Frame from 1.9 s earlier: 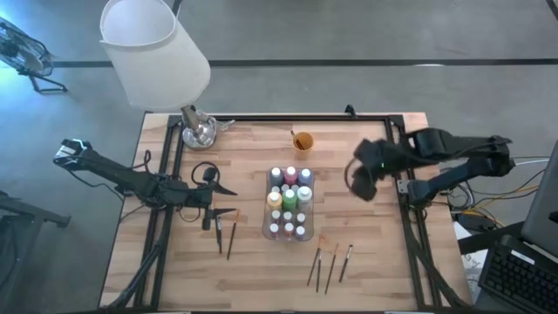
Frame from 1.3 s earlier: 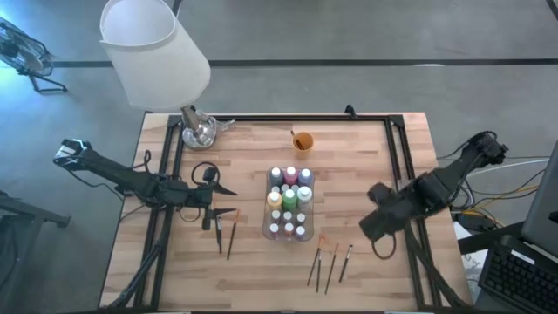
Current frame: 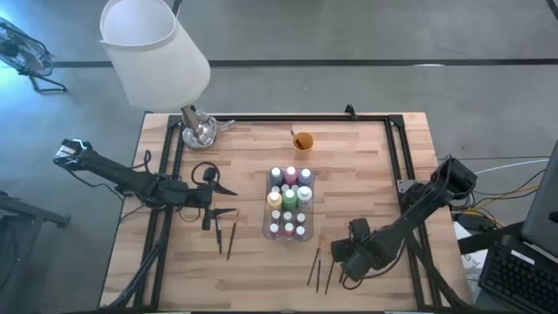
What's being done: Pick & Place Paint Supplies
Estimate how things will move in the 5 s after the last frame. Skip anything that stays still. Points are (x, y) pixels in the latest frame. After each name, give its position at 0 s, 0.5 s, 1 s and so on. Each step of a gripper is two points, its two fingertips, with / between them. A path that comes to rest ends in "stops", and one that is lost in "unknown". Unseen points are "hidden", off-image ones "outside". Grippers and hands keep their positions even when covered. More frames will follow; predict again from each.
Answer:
thick black paintbrush: (345, 263) (345, 263) (345, 263) (348, 264) (351, 263) (352, 261) hidden hidden (351, 162) (339, 140) hidden
robot's right gripper: (346, 247)/(357, 245) (344, 248)/(353, 246) (346, 246)/(352, 245) (349, 245)/(351, 245) (351, 246)/(351, 246) (353, 230)/(353, 230) (346, 199)/(346, 199) (364, 170)/(364, 170) (349, 146)/(349, 146) (331, 114)/(331, 114) (318, 100)/(318, 100)

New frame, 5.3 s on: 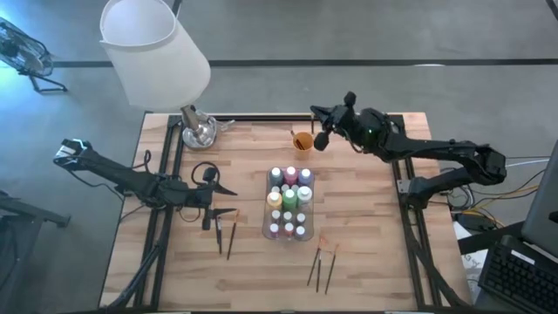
thick black paintbrush: (312, 123) (310, 129) (304, 134) (301, 138) stops
robot's right gripper: (312, 106)/(312, 106) (315, 115)/(315, 115) (304, 121)/(304, 121) (300, 126)/(300, 126) (298, 130)/(298, 130) (298, 131)/(298, 131) (299, 132)/(300, 131) (299, 127)/(303, 120) (311, 119)/(317, 111) (331, 127)/(334, 122) (336, 164)/(338, 161)

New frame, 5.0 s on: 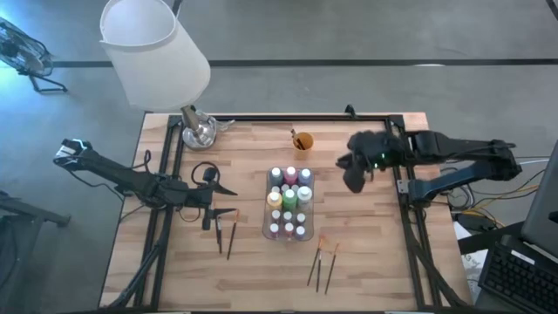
thin long paintbrush: (331, 269) (331, 269) (331, 269) (331, 269) (331, 269) (331, 269) (331, 269) (331, 269) (341, 270) (350, 264) (354, 246)
robot's right gripper: (336, 164)/(338, 161) (341, 199)/(342, 197) (340, 230)/(342, 229) (340, 248)/(345, 247) (337, 245)/(347, 244) (335, 247)/(342, 246) (333, 247)/(340, 246) (336, 247)/(340, 246) (339, 246)/(339, 246) (342, 238)/(342, 238) (346, 224)/(347, 224)

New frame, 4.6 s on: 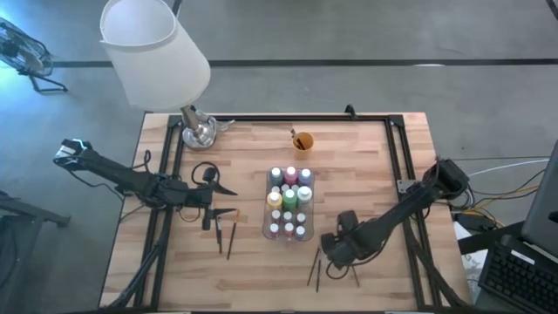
thin long paintbrush: (351, 262) (355, 242) (357, 206) (362, 169) hidden hidden (311, 121) (309, 127) (302, 133) (301, 137) (302, 140)
robot's right gripper: (342, 237)/(342, 237) (347, 219)/(347, 219) (347, 186)/(347, 185) (352, 148)/(352, 148) (335, 110)/(335, 110) (314, 101)/(314, 101) (314, 108)/(314, 108) (315, 111)/(315, 111) (303, 117)/(303, 117) (298, 125)/(298, 125) (297, 131)/(297, 131)

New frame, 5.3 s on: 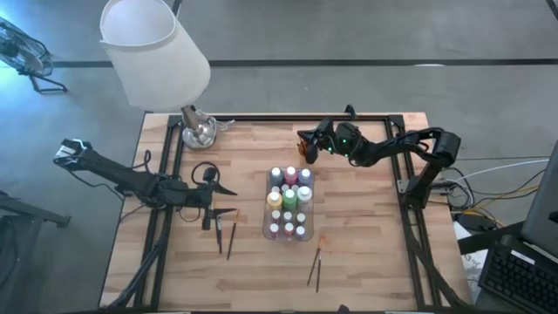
thick black paintbrush: (303, 145) (304, 145) (305, 146) (305, 146) (305, 146) (304, 145) (300, 143) (296, 141) (291, 139) stops
thin long paintbrush: (303, 142) (303, 143) (303, 144) (303, 144) (303, 144) (302, 143) (298, 141) (294, 139) (289, 138) stops
orange cup: (308, 151) (308, 152) (308, 152) (308, 153) (308, 153) (306, 152) (302, 151) (297, 149) (291, 147) stops
small dark paintbrush: (303, 149) (303, 150) (303, 151) (303, 151) (303, 151) (301, 150) (297, 148) (292, 145) (287, 143) stops
robot's right gripper: (297, 132)/(297, 132) (296, 133)/(298, 130) (313, 137)/(316, 131) (336, 160)/(337, 158) (324, 160)/(324, 160) (314, 160)/(314, 160) (307, 157)/(307, 157) (304, 153)/(304, 153) (301, 148)/(301, 148) (315, 154)/(315, 154) (336, 176)/(336, 176)

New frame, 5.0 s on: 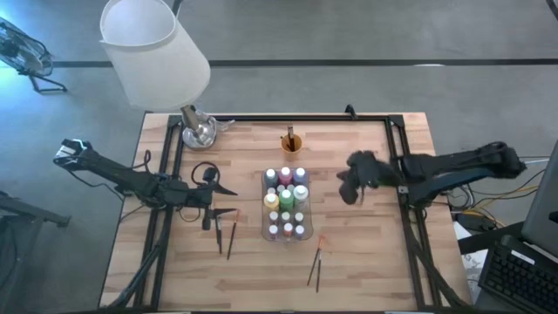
black-handled paintbrush: (319, 270) (319, 270) (319, 270) (319, 270) (319, 270) (319, 270) (319, 270) hidden hidden hidden (334, 276)
orange-bristled paintbrush: (315, 261) (315, 261) (315, 261) (315, 261) (315, 261) (315, 261) (313, 261) (314, 261) (319, 259) (325, 254) (332, 238)
robot's right gripper: (336, 176)/(336, 176) (332, 214)/(332, 214) (330, 238)/(330, 238) (323, 238)/(330, 236) (317, 239)/(327, 236) (317, 239)/(326, 236) (320, 240)/(324, 239) (321, 241)/(321, 241) (325, 233)/(325, 233) (331, 226)/(331, 226) (335, 213)/(335, 213)

